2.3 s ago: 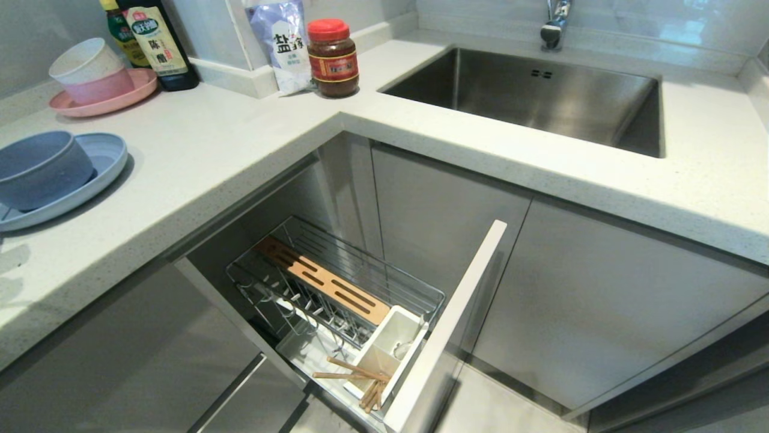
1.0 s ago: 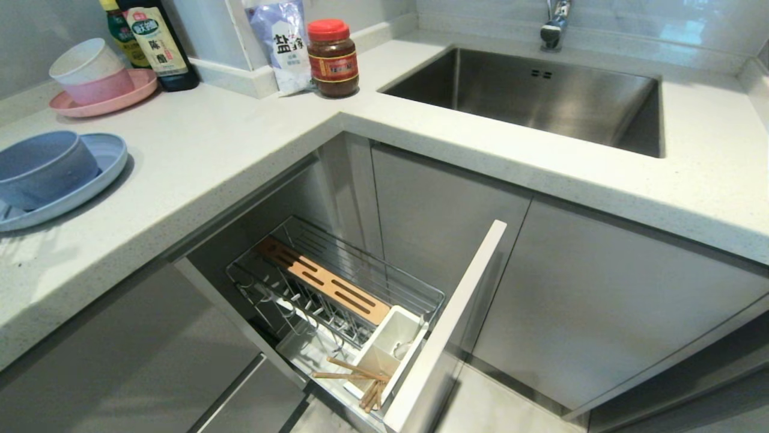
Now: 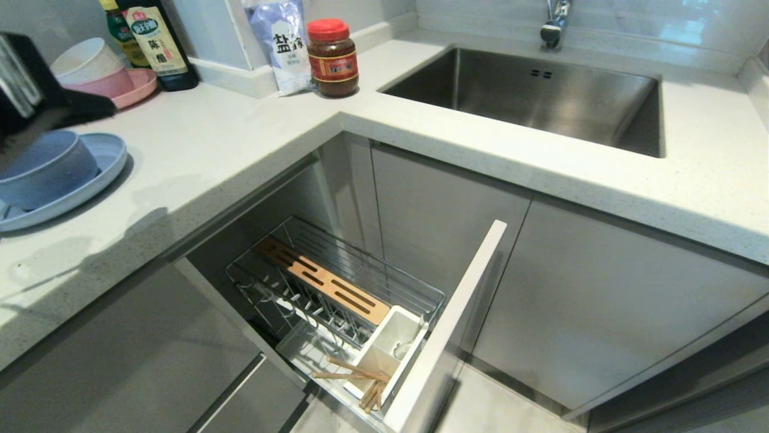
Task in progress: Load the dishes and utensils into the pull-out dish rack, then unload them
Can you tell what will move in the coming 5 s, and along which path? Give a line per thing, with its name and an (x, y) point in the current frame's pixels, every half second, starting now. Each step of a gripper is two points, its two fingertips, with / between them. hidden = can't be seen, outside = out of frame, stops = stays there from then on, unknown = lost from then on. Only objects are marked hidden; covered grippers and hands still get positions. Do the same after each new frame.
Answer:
robot's left gripper: (105, 100)/(106, 99) (225, 230)/(226, 230) (259, 316)/(260, 316) (268, 355)/(304, 357) (278, 384)/(333, 387) (283, 406)/(345, 411) (293, 408)/(357, 409) (297, 404)/(360, 404) (323, 403)/(339, 403) (336, 409)/(342, 409) (326, 408)/(332, 408)

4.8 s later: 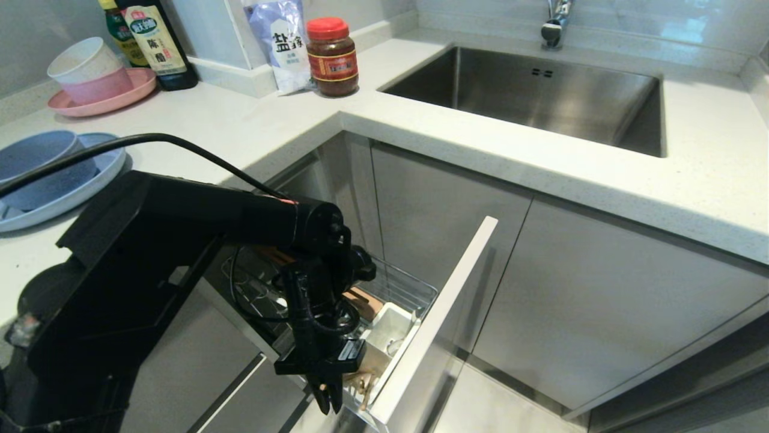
pair of wooden chopsticks: (347, 378) (336, 371) (322, 360) (304, 356) (281, 339) (237, 310) (165, 261) (96, 203) (39, 150) hidden hidden
robot's left gripper: (332, 411)/(337, 411) (314, 408)/(320, 408) (291, 410)/(297, 411) (269, 412)/(275, 413) (241, 406)/(247, 407) (199, 388)/(205, 390) (129, 340)/(134, 342) (73, 277)/(80, 276) outside/(9, 240) outside outside

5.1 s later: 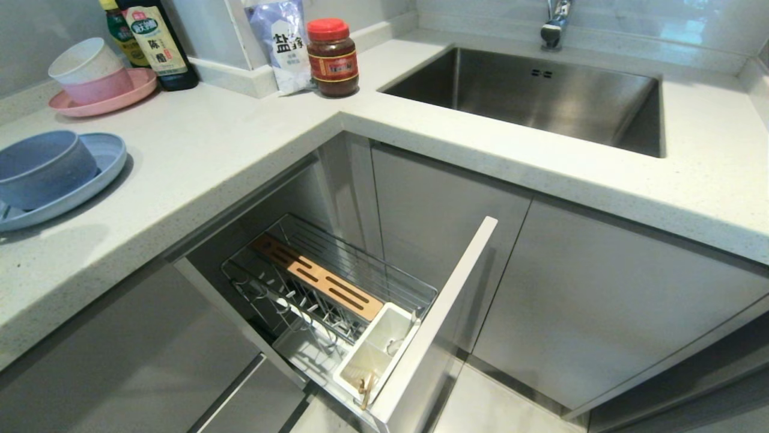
pair of wooden chopsticks: hidden hidden hidden (1, 162) (2, 165) (5, 192) (8, 200) stops
blue bowl: (41, 170) (41, 170) (45, 167) (49, 165) (50, 164) (58, 160) stops
robot's left gripper: outside outside outside outside outside outside/(25, 232) outside/(26, 227) outside/(17, 219) outside outside outside

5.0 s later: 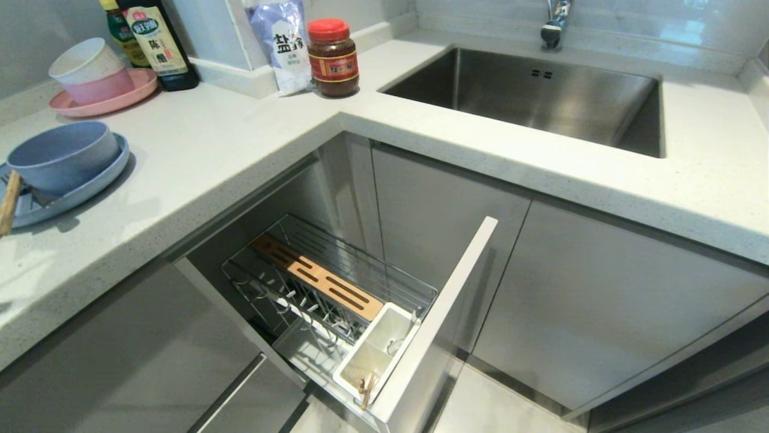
gray pull-out dish rack drawer: (364, 325) (364, 325) (364, 325) (364, 325) (364, 325) (364, 325) (364, 325) (363, 324) (354, 320) (343, 313) (327, 303)
robot's left gripper: outside outside (311, 111)/(312, 110) (384, 172)/(385, 171) (436, 225)/(438, 225) (464, 284)/(466, 285) (474, 321)/(476, 321) (466, 320)/(467, 321) (451, 310)/(452, 310) (428, 292)/(429, 292) (404, 278)/(405, 278)

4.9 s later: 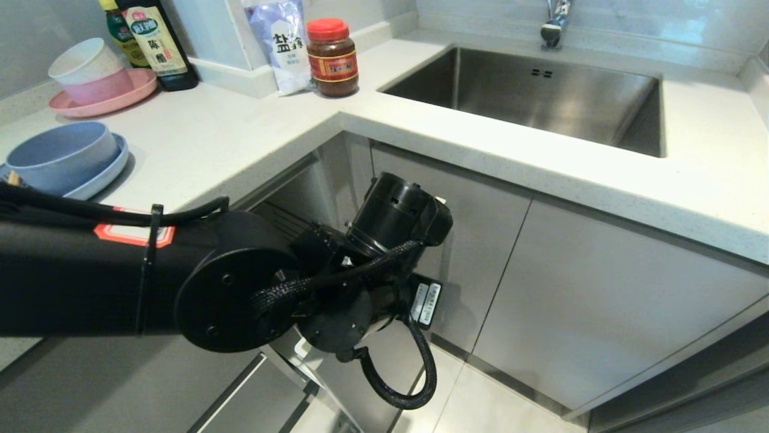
gray pull-out dish rack drawer: (332, 306) (313, 294) (294, 282) (281, 272) (275, 269) (271, 267) (266, 263) stops
robot's left gripper: (410, 281)/(411, 282) (375, 268)/(376, 269) (340, 258)/(341, 258) (303, 246)/(304, 247) (294, 244)/(295, 245) (275, 239)/(276, 239) (273, 239)/(274, 239) (282, 232)/(283, 232) (281, 200)/(282, 200) (239, 152)/(240, 152) (64, 74)/(66, 74)

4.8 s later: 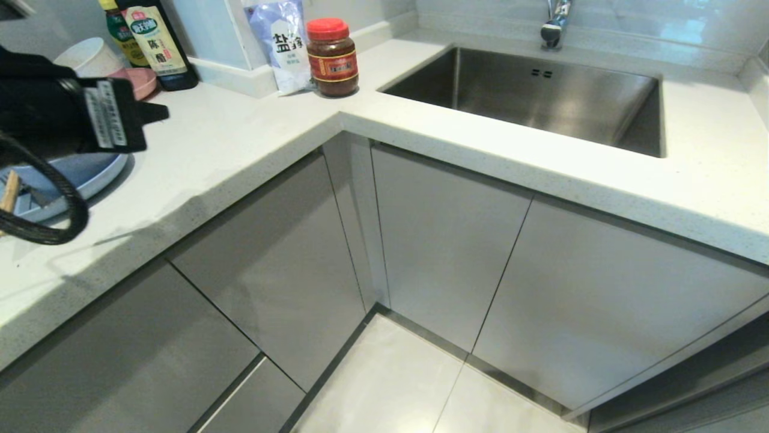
pair of wooden chopsticks: (8, 202) (8, 202) (8, 202) (8, 202) (8, 202) (8, 202) (12, 203) (37, 206) (87, 211) (127, 219) (155, 229)
gray pull-out dish rack drawer: (262, 261) (262, 261) (262, 261) (262, 261) (262, 261) (262, 261) (263, 262) (273, 268) (287, 287) (297, 306) (305, 323)
blue bowl: (63, 158) (63, 158) (63, 158) (63, 158) (63, 158) (63, 158) (65, 158) (88, 166) (131, 181) (166, 198) (190, 213)
robot's left gripper: (164, 109)/(166, 109) outside outside outside outside outside stops

